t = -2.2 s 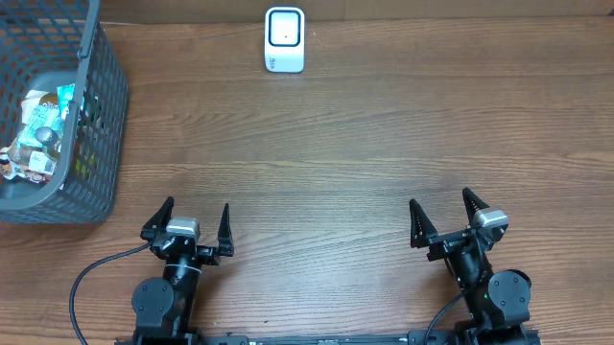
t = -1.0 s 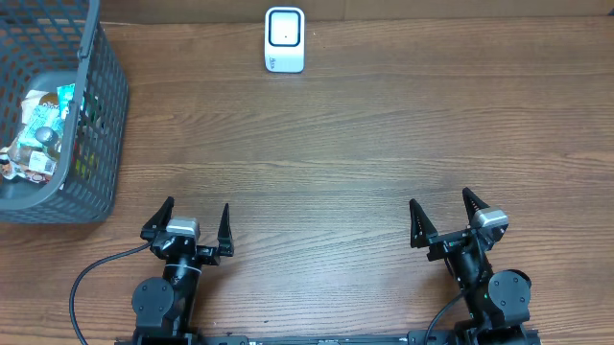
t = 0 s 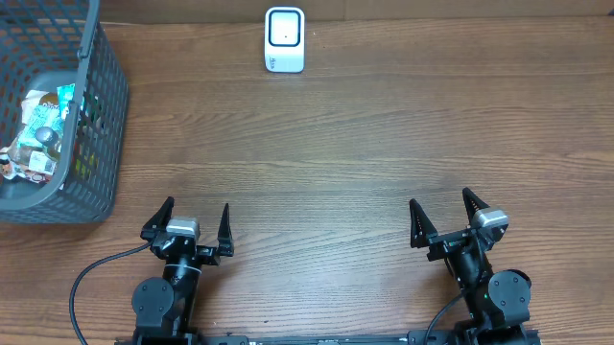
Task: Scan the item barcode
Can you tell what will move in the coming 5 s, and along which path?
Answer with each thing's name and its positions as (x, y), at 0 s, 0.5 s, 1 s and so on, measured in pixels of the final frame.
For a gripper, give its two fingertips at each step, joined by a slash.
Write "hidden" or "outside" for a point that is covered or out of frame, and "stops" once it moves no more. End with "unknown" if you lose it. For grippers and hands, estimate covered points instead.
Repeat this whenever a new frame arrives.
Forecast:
robot's left gripper: (173, 200)/(225, 206) (173, 200)/(225, 206) (173, 200)/(225, 206) (173, 200)/(225, 206) (173, 200)/(225, 206) (173, 200)/(225, 206) (173, 200)/(225, 206) (173, 200)/(225, 206) (173, 199)/(224, 205) (180, 197)/(231, 206) (146, 186)/(213, 204)

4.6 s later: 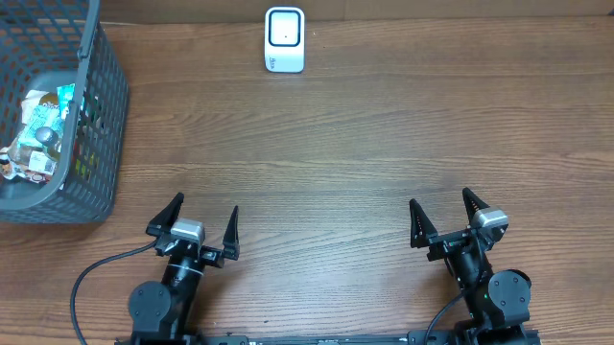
robot's left gripper: (183, 195)/(234, 207) (136, 177)/(207, 196) (116, 73)/(193, 93) (104, 22)/(179, 33) outside/(40, 45) outside/(34, 109) (27, 151)/(75, 131) (50, 161)/(84, 145) (44, 160)/(87, 140) (45, 159)/(87, 139) (55, 154)/(81, 140)

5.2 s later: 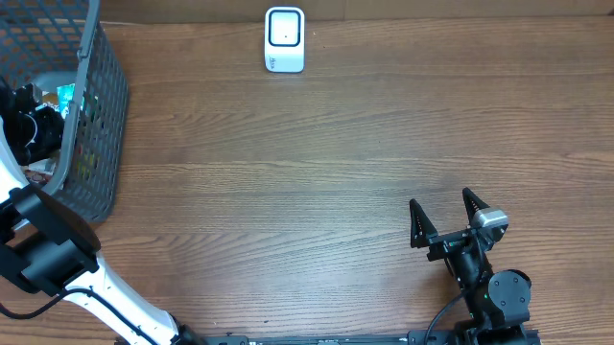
yellow bottle with silver cap: (63, 150) (63, 150) (63, 150) (62, 149) (40, 129) (8, 63) (79, 23) (212, 25) (276, 71) (322, 127) (359, 163)
robot's left gripper: (56, 153)/(77, 143) (54, 155)/(79, 142) (58, 156)/(76, 146) (58, 155)/(73, 146) (35, 135)/(50, 126) outside (50, 25)/(71, 16) (199, 20)/(220, 20) (273, 57)/(293, 60) (315, 119)/(334, 121) (350, 160)/(367, 164)

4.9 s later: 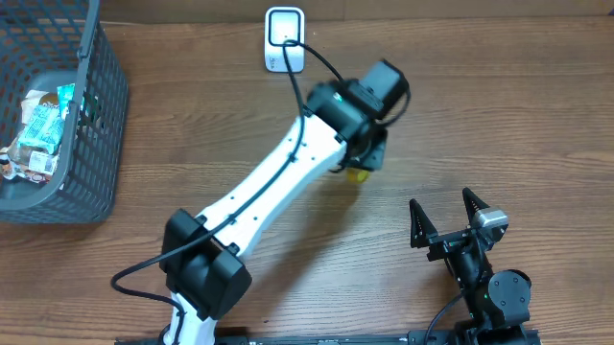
yellow bottle with silver cap: (360, 161) (355, 172) stops
robot's left gripper: (348, 155)/(365, 158) (347, 168)/(363, 171) (344, 170)/(359, 173) (339, 170)/(363, 173) (325, 170)/(371, 178) (315, 114)/(368, 120) (234, 64)/(295, 59) (125, 48)/(186, 28) outside/(18, 36) outside/(9, 73) (32, 122)/(75, 97)

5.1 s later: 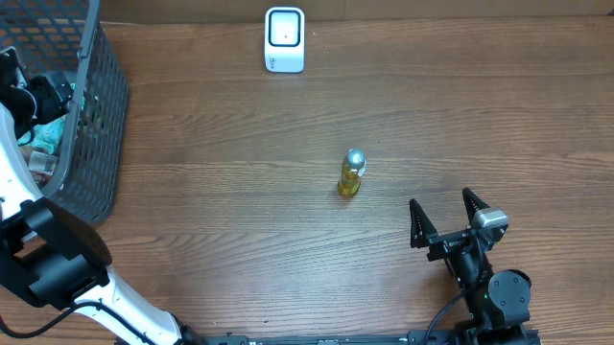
jar with green lid: (87, 111) (87, 111) (87, 111) (87, 111) (87, 111) (82, 106) (76, 93) (111, 78) (157, 80) (217, 109) (277, 138)
small teal packet: (69, 99) (69, 99) (69, 99) (69, 97) (69, 94) (68, 90) (64, 87) (116, 123) (147, 145) hidden hidden
robot's left gripper: (37, 122)/(79, 98) (53, 123)/(92, 101) (61, 131)/(99, 111) (62, 131)/(99, 111) (64, 126)/(100, 107) (75, 118)/(100, 107) (26, 93)/(56, 80) (15, 57)/(55, 43) (167, 92)/(202, 90) (242, 122)/(274, 127) (273, 146)/(302, 147)

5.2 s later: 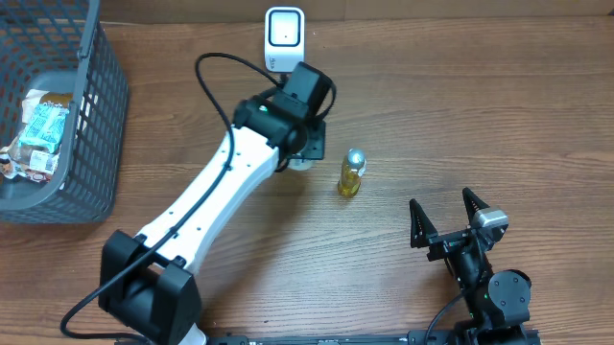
jar with green lid: (301, 149) (311, 161) (310, 165) (310, 166) (310, 166) hidden hidden (310, 166) stops
robot's left gripper: (287, 141)/(316, 142) (300, 153)/(327, 154) (297, 160)/(324, 161) (296, 162)/(323, 163) (295, 162)/(323, 164) (290, 166)/(329, 168) (286, 142)/(333, 146) (264, 143)/(312, 146) (266, 143)/(309, 147) (268, 148)/(310, 151) (252, 164)/(290, 166)

